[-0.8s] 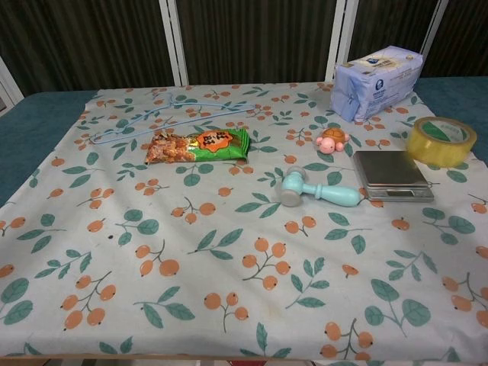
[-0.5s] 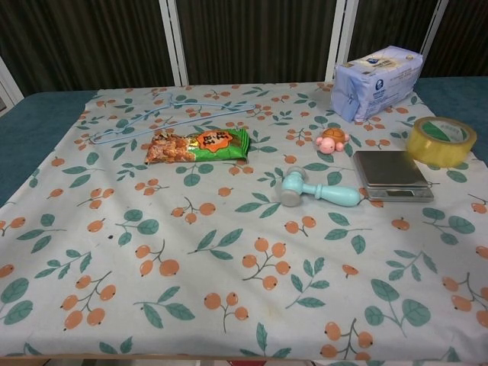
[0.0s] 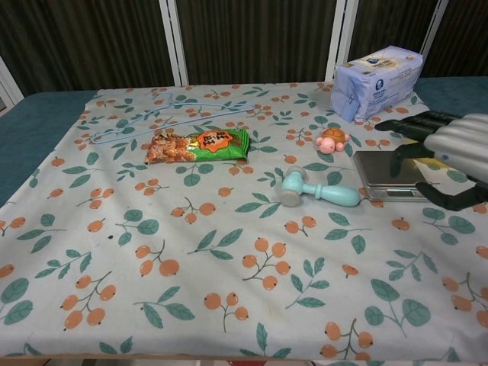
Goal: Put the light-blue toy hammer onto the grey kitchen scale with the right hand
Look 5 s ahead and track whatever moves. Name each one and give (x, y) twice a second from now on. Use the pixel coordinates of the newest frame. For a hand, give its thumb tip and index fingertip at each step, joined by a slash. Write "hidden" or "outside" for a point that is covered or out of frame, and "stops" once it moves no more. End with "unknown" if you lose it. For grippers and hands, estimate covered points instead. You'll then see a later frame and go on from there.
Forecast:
light-blue toy hammer: (317, 191) (317, 191) (317, 191) (317, 191) (317, 191) (317, 191) (317, 191) (317, 191) (318, 192) (319, 188) (351, 162)
right five-fingered robot hand: (418, 185)/(394, 176) (409, 191)/(392, 185) (400, 195)/(384, 190) (391, 199)/(375, 194) (387, 200)/(374, 194) (398, 182)/(371, 156) (363, 194)/(343, 169) (336, 204)/(323, 181) (335, 205)/(325, 185) (334, 199)/(326, 181) (362, 167)/(355, 151)

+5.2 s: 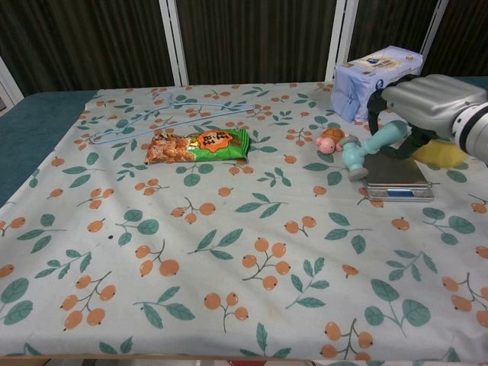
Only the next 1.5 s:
light-blue toy hammer: (372, 146) (397, 154) (400, 164) (400, 163)
right five-fingered robot hand: (380, 149)/(375, 134) (410, 161)/(405, 145) (417, 176)/(409, 148) (435, 160)/(414, 101)

